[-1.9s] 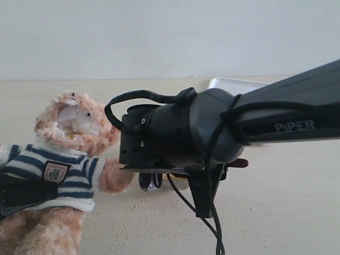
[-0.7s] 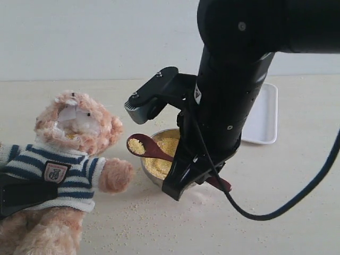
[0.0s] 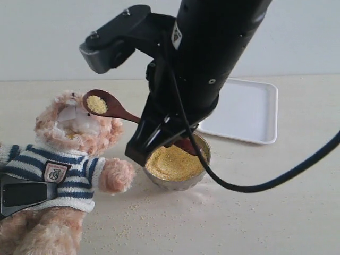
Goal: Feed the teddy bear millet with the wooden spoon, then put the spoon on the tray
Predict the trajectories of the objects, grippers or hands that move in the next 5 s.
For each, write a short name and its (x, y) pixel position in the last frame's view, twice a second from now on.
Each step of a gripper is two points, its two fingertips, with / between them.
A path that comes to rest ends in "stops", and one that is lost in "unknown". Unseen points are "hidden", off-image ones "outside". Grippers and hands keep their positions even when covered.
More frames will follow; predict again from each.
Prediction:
dark wooden spoon: (135, 121) (125, 127) (114, 125) hidden hidden hidden (258, 99) (263, 86) (251, 89) (247, 104) (243, 114)
robot's right gripper: (162, 147)/(169, 137) (149, 151)/(154, 140) (137, 144)/(140, 132) (140, 118)/(139, 106) (138, 115)/(137, 103) (161, 111)/(166, 99) (249, 119)/(258, 112) (281, 100)/(291, 98) (251, 108)/(259, 107) (249, 121)/(256, 120) (241, 129)/(257, 127)

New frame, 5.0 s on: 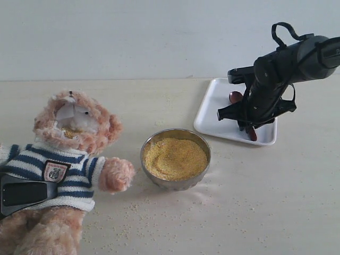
teddy bear in striped sweater: (57, 179) (57, 179) (57, 179) (57, 179) (57, 179) (57, 179) (57, 179) (57, 179) (57, 176) (52, 182) (47, 188)
robot's left gripper: (76, 183)/(83, 179) (76, 183)/(83, 179) (76, 183)/(83, 179) (76, 183)/(83, 179) (76, 183)/(83, 179) (76, 183)/(83, 179) (76, 183)/(83, 179) (76, 183)/(83, 179) (76, 182)/(83, 178) (73, 188)/(81, 183) (61, 191)/(72, 186)
robot's right gripper: (241, 129)/(257, 127) (240, 105)/(259, 103) (273, 83)/(274, 83) outside outside outside outside outside outside stops

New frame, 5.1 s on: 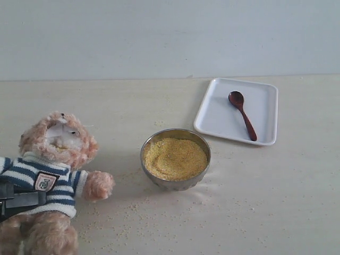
teddy bear in striped sweater: (46, 189) (52, 194) (61, 192) stops
robot's left gripper: (62, 192)/(73, 187) (72, 202)/(82, 196) (72, 194)/(89, 184) (37, 153)/(53, 143) (18, 118)/(19, 118) (21, 107)/(22, 107) outside outside outside outside outside

